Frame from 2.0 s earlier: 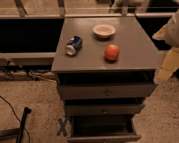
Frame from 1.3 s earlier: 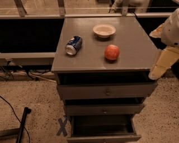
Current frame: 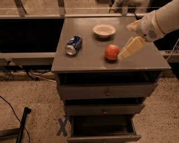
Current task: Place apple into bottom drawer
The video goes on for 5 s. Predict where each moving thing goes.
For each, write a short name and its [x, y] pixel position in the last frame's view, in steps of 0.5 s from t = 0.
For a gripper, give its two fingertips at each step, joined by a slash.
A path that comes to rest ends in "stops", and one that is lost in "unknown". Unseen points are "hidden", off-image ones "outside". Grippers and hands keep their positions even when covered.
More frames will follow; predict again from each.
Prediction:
red apple: [112, 53] [112, 53] [112, 53] [112, 53] [112, 53] [112, 53] [113, 54] [118, 53] [126, 59] [140, 89] [143, 100]
robot gripper: [119, 58]/[127, 27] [114, 61]/[122, 33] [115, 64]/[123, 39] [113, 63]/[120, 39] [108, 61]/[114, 40] [105, 60]/[109, 43] [106, 61]/[109, 47] [111, 61]/[113, 45] [117, 69]/[120, 50] [129, 95]/[135, 78] [132, 105]/[138, 89]

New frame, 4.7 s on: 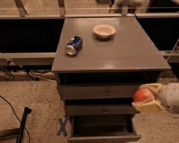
red apple: [145, 99] [142, 100] [140, 102] [137, 104] [135, 106] [131, 114] [128, 121] [127, 124] [125, 128] [123, 130] [121, 130]
robot gripper: [133, 104]/[140, 87] [131, 106]/[138, 89] [130, 108]/[136, 91] [129, 110]/[133, 94] [127, 112]/[131, 97] [124, 120]/[127, 105] [121, 126]/[125, 112] [120, 129]/[124, 115] [118, 133]/[122, 120] [116, 134]/[120, 122] [115, 134]/[119, 123]

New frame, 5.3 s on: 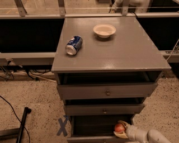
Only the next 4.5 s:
red apple: [120, 129] [118, 127] [115, 124] [113, 123] [112, 123] [112, 123] [111, 123] [111, 127] stops
robot gripper: [114, 132]/[118, 122] [112, 130]/[116, 120] [110, 127]/[114, 118] [108, 126]/[113, 117] [107, 126]/[112, 117] [107, 126]/[111, 117] [107, 126]/[111, 117] [105, 129]/[114, 115] stops

